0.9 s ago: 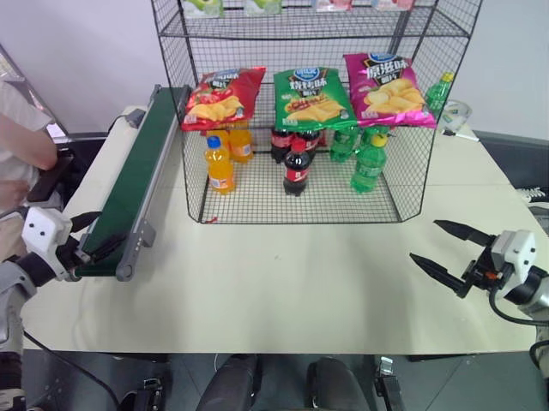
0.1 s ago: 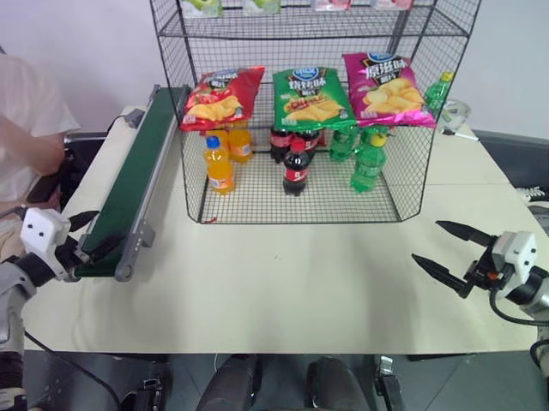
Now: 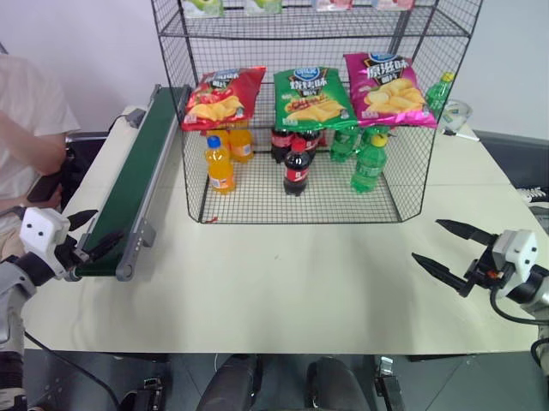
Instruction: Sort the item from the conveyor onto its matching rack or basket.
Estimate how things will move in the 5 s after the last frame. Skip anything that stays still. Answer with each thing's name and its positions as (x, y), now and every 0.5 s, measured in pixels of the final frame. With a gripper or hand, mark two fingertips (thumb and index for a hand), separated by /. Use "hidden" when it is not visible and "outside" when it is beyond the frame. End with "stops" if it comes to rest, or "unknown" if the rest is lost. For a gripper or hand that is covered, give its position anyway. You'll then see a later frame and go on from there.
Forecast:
red chip bag: (222, 98) (222, 98) (220, 89) (200, 93) (180, 96) (161, 106) (150, 127) (139, 149) (125, 184) (111, 218) (96, 254)
left gripper: (98, 210)/(124, 231) (100, 211)/(126, 232) (102, 215)/(129, 235) (102, 216)/(130, 237) (103, 217)/(131, 238) (93, 220)/(123, 242) (59, 246)/(87, 267) (31, 268)/(58, 288) (45, 265)/(71, 287) (59, 262)/(84, 286) (72, 258)/(93, 283)
right gripper: (435, 220)/(411, 253) (434, 221)/(410, 254) (431, 222)/(407, 254) (415, 219)/(393, 252) (400, 216)/(379, 250) (378, 213)/(360, 248) (333, 222)/(322, 261) (297, 231)/(293, 273) stops
human hand: (54, 194)/(61, 188) (130, 147)/(140, 136) (194, 110)/(203, 101) (180, 112)/(190, 108) (166, 115)/(178, 114) (142, 120)/(154, 120) (104, 147)/(114, 148) (74, 168)/(82, 170) stops

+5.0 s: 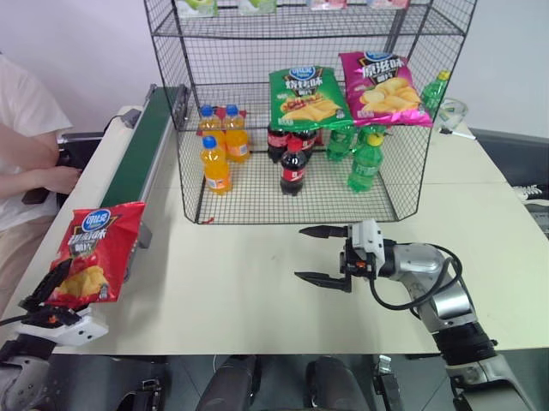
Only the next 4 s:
red chip bag: (96, 254) (95, 253) (99, 246) (158, 201) (204, 118) (215, 98) (215, 95) (220, 94) (215, 96)
left gripper: (72, 258)/(93, 283) (88, 266)/(89, 274) (91, 248)/(93, 256) (148, 199)/(149, 206) (191, 114)/(194, 122) (209, 95)/(212, 104) (212, 95)/(214, 104) (207, 68)/(225, 112) (207, 92)/(230, 130)
right gripper: (298, 231)/(294, 273) (299, 233)/(294, 275) (321, 220)/(311, 259) (353, 206)/(335, 240) (354, 199)/(332, 230) (352, 196)/(329, 226) (352, 194)/(329, 225) (355, 189)/(330, 220) (358, 189)/(332, 219)

